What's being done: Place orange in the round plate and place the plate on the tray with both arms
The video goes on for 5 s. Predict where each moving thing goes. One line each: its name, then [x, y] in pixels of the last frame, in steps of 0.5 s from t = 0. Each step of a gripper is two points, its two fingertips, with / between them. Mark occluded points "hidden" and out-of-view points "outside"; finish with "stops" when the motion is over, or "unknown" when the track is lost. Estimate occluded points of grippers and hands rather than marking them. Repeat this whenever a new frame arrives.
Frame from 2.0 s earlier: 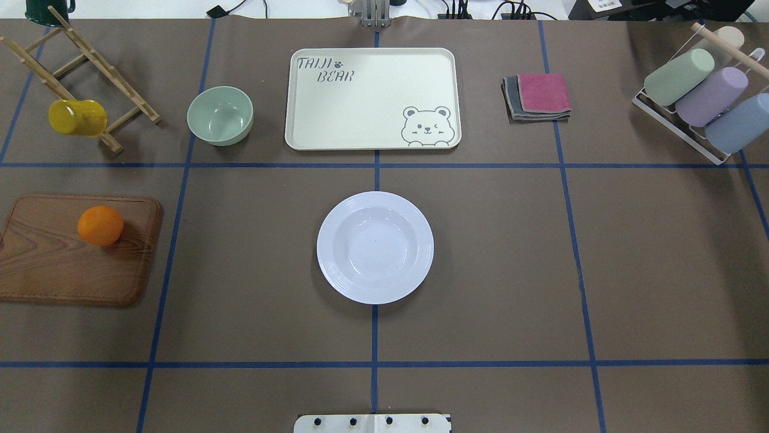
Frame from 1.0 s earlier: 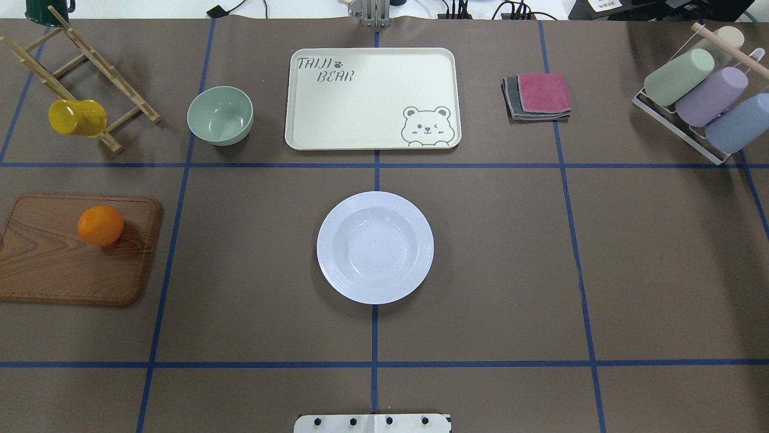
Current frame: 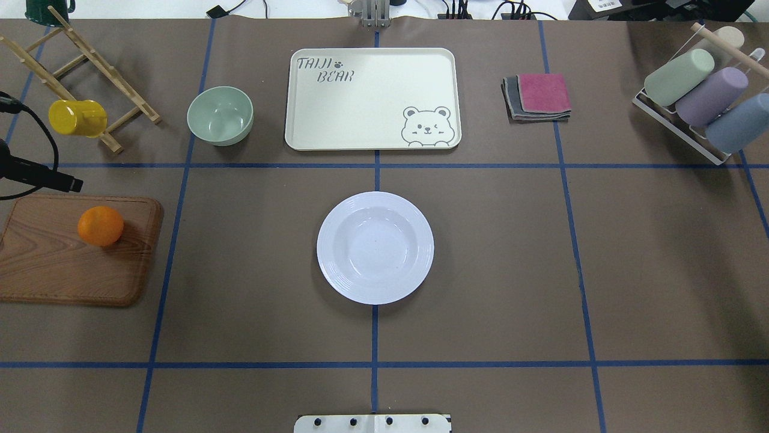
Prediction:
orange: [101, 226] [101, 226] [101, 226] [105, 226] [154, 218] [203, 209] [269, 219] [340, 235] [374, 243] stops
robot's left gripper: [39, 173]/[80, 187] [67, 198]/[108, 211] [76, 209]/[114, 222] [88, 220]/[124, 232] [123, 209]/[155, 218] [257, 210]/[296, 213] [353, 239]/[392, 237] [347, 240]/[392, 238] [265, 184]/[317, 189] [72, 112]/[124, 131] outside
robot's right gripper: outside outside outside outside outside [743, 178]/outside [648, 170]/[689, 174] [598, 177]/[639, 187] [544, 186]/[580, 211] [479, 217]/[510, 248] [456, 262]/[481, 295]

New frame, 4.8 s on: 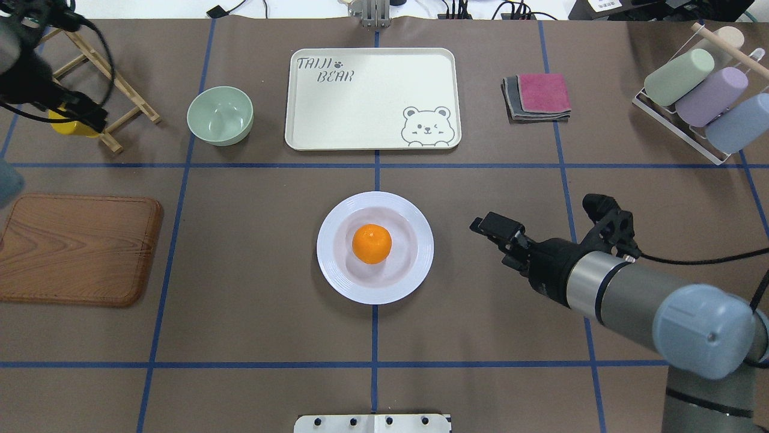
orange: [371, 243] [369, 245] [367, 246] [365, 246] [363, 226] [366, 192] [359, 115] [360, 86] [360, 74] stops
white round plate: [375, 247] [375, 247] [375, 247] [374, 246] [368, 237] [370, 212] [379, 124] [374, 95] [369, 85] stops
robot's left gripper: outside/[16, 122] outside outside outside outside outside outside outside outside outside outside
robot's right gripper: [462, 244]/[490, 276] [439, 274]/[460, 307] [417, 275]/[436, 306] [406, 259]/[421, 285] [403, 259]/[406, 264] [404, 227]/[405, 230] [414, 142]/[414, 144] [396, 94]/[397, 96] [385, 105]/[390, 122] [429, 101]/[463, 129] [587, 79]/[638, 85]

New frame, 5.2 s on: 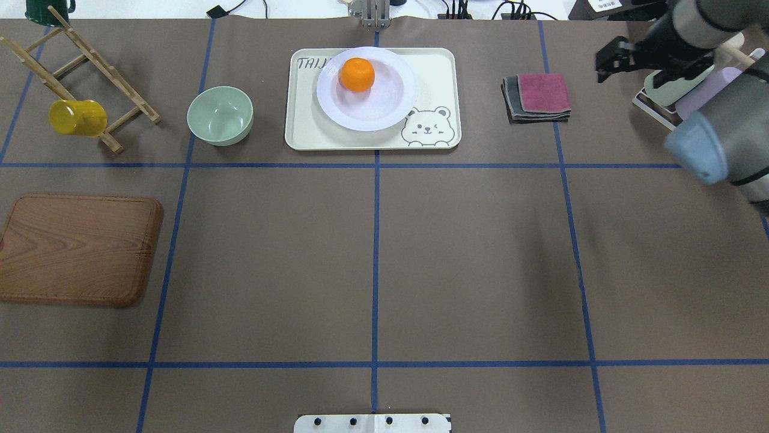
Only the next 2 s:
robot's right gripper: [674, 89]/[726, 87] outside outside outside outside

